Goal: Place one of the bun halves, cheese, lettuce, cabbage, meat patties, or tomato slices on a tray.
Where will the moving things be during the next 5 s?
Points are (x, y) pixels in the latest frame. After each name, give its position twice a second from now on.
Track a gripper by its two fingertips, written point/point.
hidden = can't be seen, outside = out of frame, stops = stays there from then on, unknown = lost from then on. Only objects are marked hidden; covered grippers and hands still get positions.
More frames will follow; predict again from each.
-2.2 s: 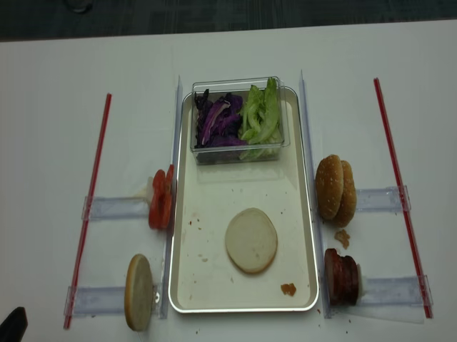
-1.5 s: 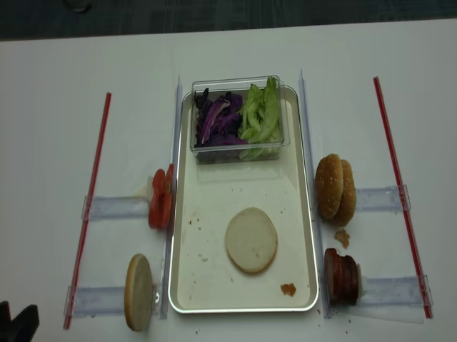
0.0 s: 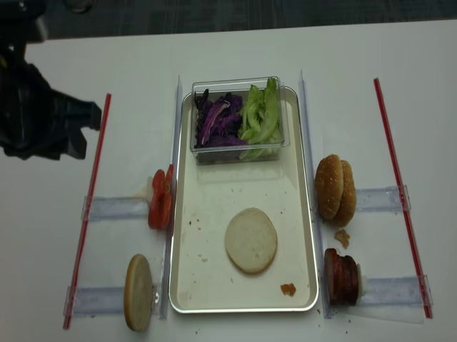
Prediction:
red tomato slice: (166, 197) (166, 197) (166, 197) (166, 197) (166, 197) (166, 197) (166, 197) (166, 197) (165, 197) (163, 190) (162, 176)
black robot gripper: (82, 158)/(56, 160) (99, 159)/(73, 160) (115, 161)/(91, 160) (144, 170)/(120, 169) (171, 182)/(149, 180) (178, 188)/(158, 186) (182, 199)/(163, 196) (177, 201)/(160, 198) (169, 200)/(162, 198) (166, 192)/(161, 191) (164, 179)/(160, 178)

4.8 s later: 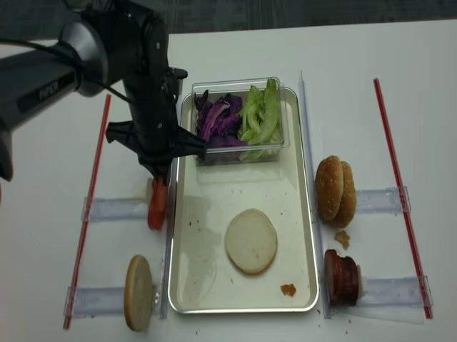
red tomato slice: (162, 182) (161, 164) (169, 186) (203, 212) (228, 228) (247, 237) (259, 240) (258, 233) (257, 236) (255, 238) (254, 240)
black robot gripper: (165, 185)/(161, 183) (164, 168)/(159, 167) (174, 186)/(170, 184) (207, 214)/(201, 211) (232, 231)/(226, 227) (251, 239)/(245, 235) (264, 242)/(258, 238) (262, 235)/(257, 232) (262, 237)/(257, 234) (263, 239)/(257, 235) (263, 239)/(253, 238)

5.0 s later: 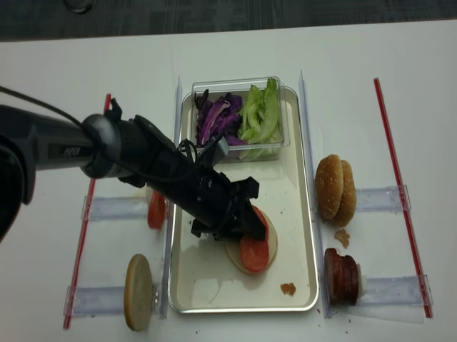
black robot gripper: (264, 239)/(253, 237) (257, 242)/(244, 242) (248, 245)/(234, 245) (239, 237)/(226, 239) (231, 214)/(217, 215) (216, 179)/(201, 178) (190, 157)/(174, 156) (140, 152)/(122, 152) (89, 166)/(70, 166) (61, 186)/(41, 186) (21, 263)/(6, 265)

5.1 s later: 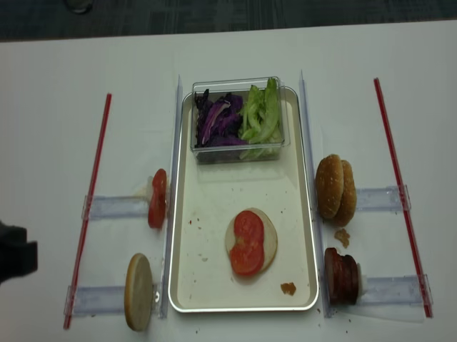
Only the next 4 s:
black robot gripper: (14, 276)/(0, 279) (18, 327)/(0, 327) (9, 312)/(0, 312) (16, 317)/(0, 315) (16, 309)/(0, 306) (21, 308)/(0, 304) (25, 308)/(1, 303) stops

